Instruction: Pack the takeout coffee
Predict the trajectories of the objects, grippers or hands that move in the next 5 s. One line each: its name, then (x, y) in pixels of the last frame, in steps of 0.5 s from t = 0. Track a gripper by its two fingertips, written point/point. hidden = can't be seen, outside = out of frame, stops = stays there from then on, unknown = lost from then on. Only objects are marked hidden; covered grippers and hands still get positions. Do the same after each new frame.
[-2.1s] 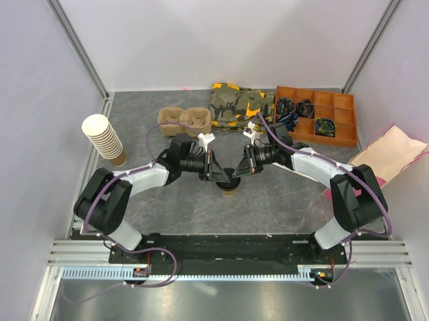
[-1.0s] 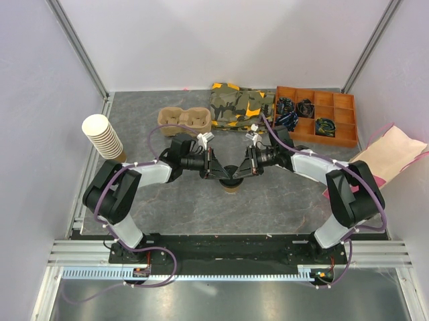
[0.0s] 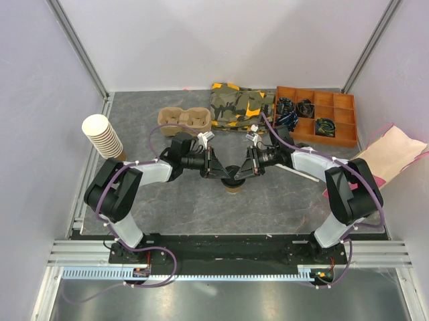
robot's left gripper: (230, 176)/(230, 176) (230, 176)/(230, 176) (230, 175)/(230, 175) (230, 175)/(230, 175) (230, 175)/(230, 175) (230, 175)/(230, 175) (230, 175)/(230, 175) (230, 175)/(230, 175) (230, 175)/(230, 175) (229, 175)/(231, 174) (225, 163)/(228, 162)
robot's right gripper: (236, 178)/(236, 178) (237, 176)/(237, 176) (239, 188)/(239, 188) (241, 171)/(242, 171) (242, 169)/(244, 168) (243, 165)/(245, 164) (240, 170)/(242, 170) (240, 169)/(242, 169) (242, 177)/(243, 177) (243, 177)/(245, 176) (242, 168)/(245, 166)

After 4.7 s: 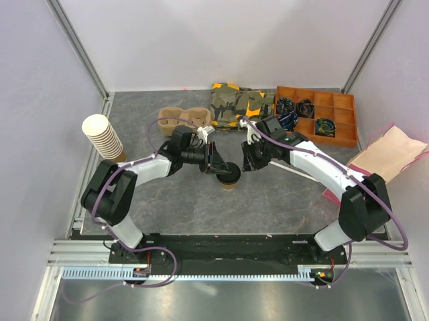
robot's left gripper: (229, 172)/(231, 170) (222, 162)/(224, 162) (223, 168)/(224, 168) (224, 169)/(226, 170) (225, 173)/(226, 175) (218, 166)/(227, 176) (198, 182)/(212, 195) (202, 187)/(218, 197) (215, 188)/(220, 191) stops
robot's right gripper: (244, 170)/(246, 169) (238, 166)/(240, 165) (228, 170)/(228, 170) (228, 173)/(228, 173) (228, 173)/(228, 173) (227, 171)/(228, 171) (228, 161)/(236, 159) (234, 174)/(245, 173) (235, 184)/(244, 184) (234, 190)/(239, 192) (234, 192)/(237, 194)

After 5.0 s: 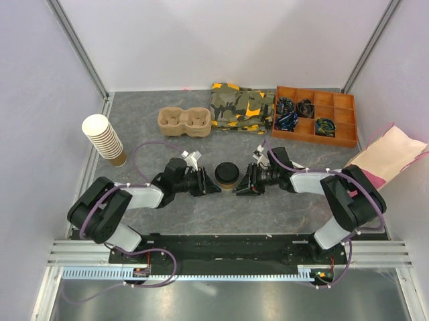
brown coffee cup with black lid: (227, 176) (231, 169) (233, 154) (232, 144) (231, 140) (231, 140) (231, 139) (231, 136) stops
robot's left gripper: (217, 191)/(221, 190) (222, 181)/(226, 180) (229, 165)/(232, 165) (231, 158)/(235, 157) (223, 160)/(231, 158) (212, 148)/(221, 148) (197, 144)/(210, 141) (188, 148)/(203, 143) (188, 146)/(204, 146) (183, 116)/(197, 130) (187, 109)/(188, 119)
robot's right gripper: (234, 191)/(237, 194) (233, 186)/(236, 189) (236, 167)/(239, 170) (237, 155)/(240, 158) (243, 149)/(246, 153) (230, 155)/(232, 157) (226, 153)/(227, 155) (226, 150)/(227, 152) (227, 148)/(229, 151) (232, 147)/(235, 150) (246, 151)/(252, 149)

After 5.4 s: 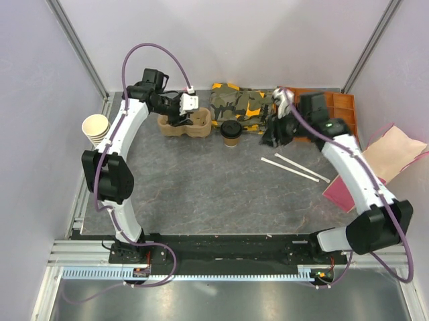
robot's left gripper: (194, 114)/(194, 124) (194, 116)/(195, 126) (192, 119)/(191, 126) (193, 123)/(191, 128) (193, 124)/(191, 130) (193, 125)/(192, 130) stops
robot's right gripper: (261, 141)/(268, 137) (321, 146)/(338, 136) (306, 159)/(326, 150) (304, 159)/(324, 150) (304, 160)/(324, 151) (304, 159)/(324, 151) (300, 158)/(319, 150) (273, 136)/(286, 133) (223, 117)/(235, 118) (210, 109)/(219, 111) (206, 113)/(213, 115)

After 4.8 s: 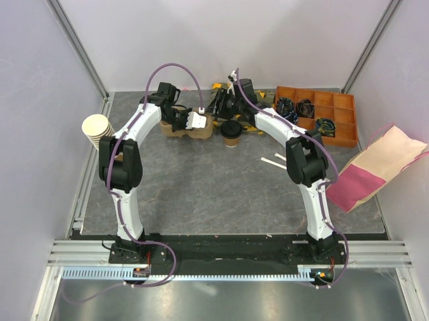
robot's left gripper: (194, 128)/(193, 130) (194, 128)/(193, 130) (194, 128)/(193, 130) (193, 128)/(193, 130) (193, 128)/(193, 130) (193, 128)/(193, 130) (193, 124)/(191, 133) (190, 118)/(190, 132) (191, 119)/(191, 133) (192, 124)/(192, 131) (192, 126)/(192, 126)

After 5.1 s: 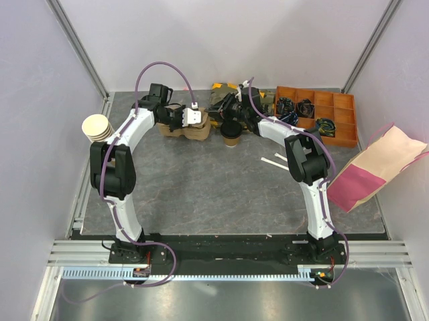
single cardboard cup carrier: (183, 118) (184, 118) (183, 118) (183, 118) (183, 118) (183, 117) (181, 110) (177, 100) (181, 149) (187, 177) (189, 184)
robot's left gripper: (192, 126)/(192, 126) (190, 123)/(190, 123) (189, 121)/(189, 121) (188, 119)/(188, 119) (188, 120)/(188, 120) (187, 120)/(187, 120) (186, 116)/(186, 116) (179, 102)/(179, 102) (182, 154)/(182, 154) (193, 189)/(193, 189) (195, 187)/(195, 206)
robot's right gripper: (206, 111)/(208, 114) (203, 107)/(209, 116) (203, 107)/(209, 116) (202, 106)/(209, 116) (204, 104)/(207, 110) (207, 109)/(207, 109) (204, 122)/(204, 122) (204, 120)/(206, 121) (215, 105)/(221, 106) (278, 110)/(294, 105) (324, 134)/(355, 128)

